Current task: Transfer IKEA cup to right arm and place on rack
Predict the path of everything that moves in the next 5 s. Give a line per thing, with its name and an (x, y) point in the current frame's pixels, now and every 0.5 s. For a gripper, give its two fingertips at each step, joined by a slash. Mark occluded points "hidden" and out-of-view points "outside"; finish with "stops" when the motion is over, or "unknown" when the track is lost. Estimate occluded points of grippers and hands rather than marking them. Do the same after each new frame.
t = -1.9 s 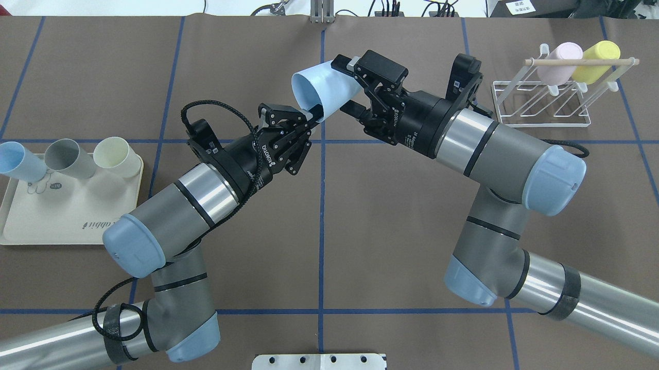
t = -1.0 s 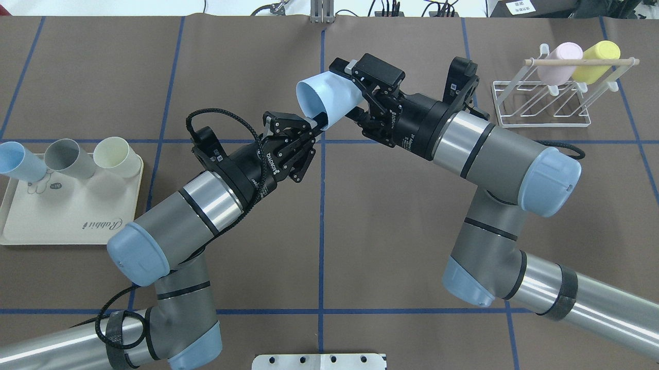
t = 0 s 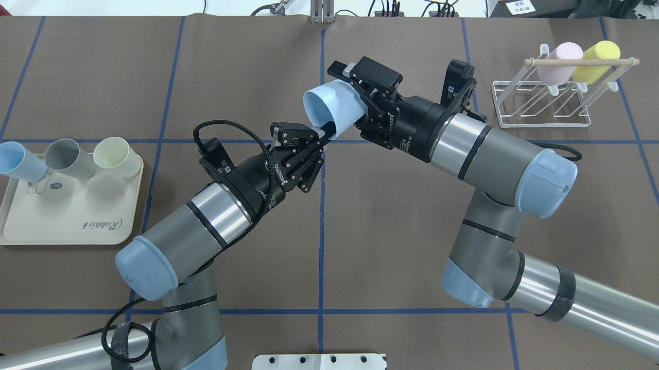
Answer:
light blue cup: (336, 108) (335, 110) (335, 110) (359, 77) (385, 47) (413, 25) (446, 5) (470, 0) hidden (535, 5) (544, 15)
robot's left gripper: (336, 127)/(335, 126) (338, 125)/(337, 123) (333, 144)/(325, 106) (329, 145)/(321, 105) (324, 143)/(323, 107) (311, 124)/(328, 95) (254, 84)/(283, 55) (172, 61)/(209, 38) (78, 59)/(122, 46) (10, 68)/(56, 61) outside/(40, 63)
robot's right gripper: (332, 70)/(340, 107) (329, 74)/(336, 104) (329, 73)/(336, 101) (355, 34)/(359, 65) (380, 13)/(390, 38) outside/(425, 11) outside outside outside outside outside

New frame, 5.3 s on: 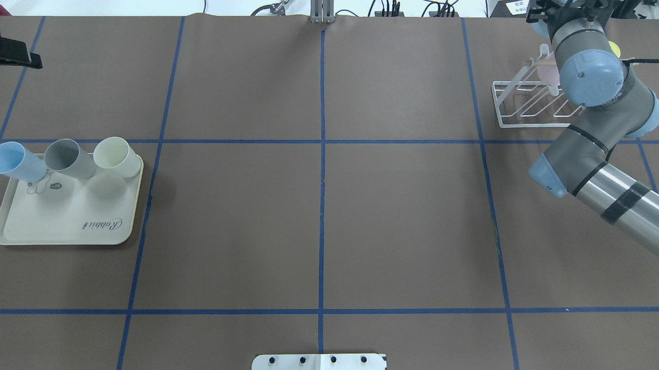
light blue cup: (547, 20) (544, 26) (540, 32) (539, 35) (538, 38) (537, 40) (535, 48) (533, 64) stops
robot's left gripper: outside/(38, 62) outside/(36, 62) outside/(35, 61) outside/(36, 62) outside/(36, 62) outside/(36, 62) outside/(36, 62) outside/(36, 62) outside/(33, 60) outside/(23, 56) outside/(10, 78)
robot's right gripper: outside (538, 1)/(571, 1) (530, 13)/(562, 12) (532, 17)/(564, 16) (531, 19)/(563, 19) (528, 23)/(560, 22) (527, 26)/(558, 25) (521, 28)/(563, 26) (516, 22)/(558, 21) outside outside

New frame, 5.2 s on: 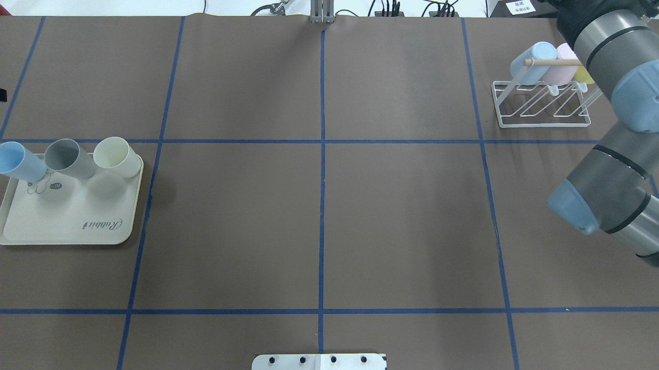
light blue cup: (21, 162) (21, 162) (21, 162) (21, 162) (21, 162) (21, 162) (21, 162) (21, 162) (21, 162) (23, 156) (4, 133)
robot's left gripper: outside/(3, 97) outside outside outside outside outside outside/(1, 144) outside/(11, 157) outside/(12, 162) (9, 159)/(10, 159) outside
robot's right gripper: outside outside/(538, 3) outside/(518, 16) outside/(515, 19) outside/(514, 19) outside/(511, 21) outside/(510, 22) outside/(509, 24) outside/(507, 26) outside/(506, 27) (480, 5)/(505, 32)

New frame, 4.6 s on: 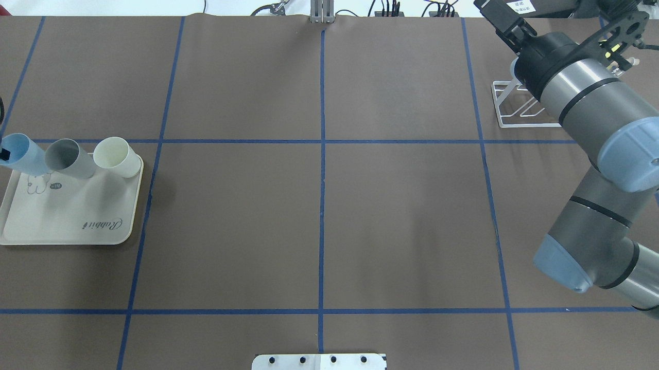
light blue cup: (24, 154) (2, 131) hidden hidden (80, 18) (150, 24) (219, 31) (243, 35) (244, 34) (249, 37) (259, 45)
robot's left gripper: (6, 156)/(7, 156) outside outside outside (73, 21)/(74, 21) (149, 26)/(149, 24) (224, 51)/(225, 50) (233, 57)/(234, 56) (235, 56)/(235, 55) (239, 58)/(239, 57) (255, 70)/(255, 69)
robot's right gripper: outside/(505, 28) (480, 7)/(504, 34) (478, 13)/(501, 39) (496, 26)/(511, 55) (511, 43)/(517, 74) (517, 65)/(514, 98) (482, 95)/(477, 128) (385, 125)/(388, 156) (312, 123)/(324, 157) (301, 99)/(313, 137) (305, 72)/(314, 114)

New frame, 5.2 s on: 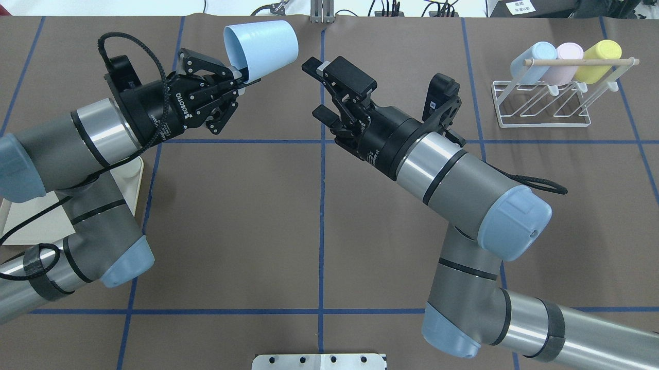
light blue cup: (263, 49) (274, 61) (293, 68) (292, 71) (295, 83) (299, 90) (301, 95) (304, 99) (306, 101) (308, 103) (310, 108)
robot's left gripper: (259, 74)/(259, 73) (276, 87)/(276, 85) (290, 91)/(290, 90) (290, 95)/(289, 94) (295, 105)/(294, 104) (298, 111)/(298, 110) (301, 115)/(301, 114) (304, 120)/(303, 118) (307, 123)/(307, 121) (308, 123)/(307, 122) (311, 128)/(310, 127)

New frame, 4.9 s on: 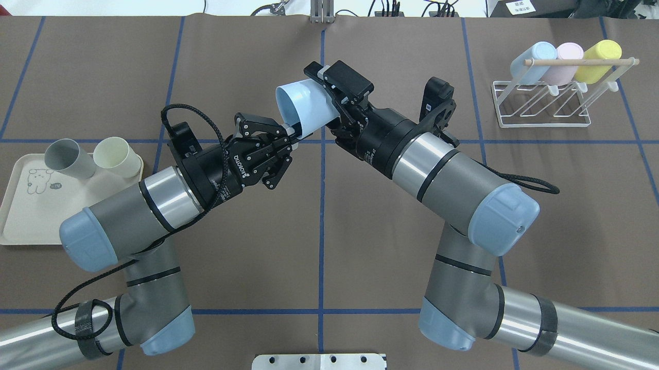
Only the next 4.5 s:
light blue cup: (310, 107) (310, 110) (311, 108) (350, 73) (390, 37) (435, 6) (517, 17) (621, 46) (654, 75) (658, 85)
robot's left gripper: (310, 127)/(310, 126) (314, 138)/(309, 119) (305, 153)/(294, 111) (292, 153)/(283, 113) (278, 143)/(275, 111) (261, 124)/(271, 94) (244, 118)/(264, 90) (234, 124)/(255, 98) (221, 126)/(244, 102) (148, 104)/(184, 85)
robot's right gripper: (310, 70)/(319, 110) (308, 75)/(315, 105) (311, 71)/(317, 101) (338, 26)/(345, 58) outside/(394, 16) outside outside (613, 20)/(652, 22) (654, 52)/outside outside

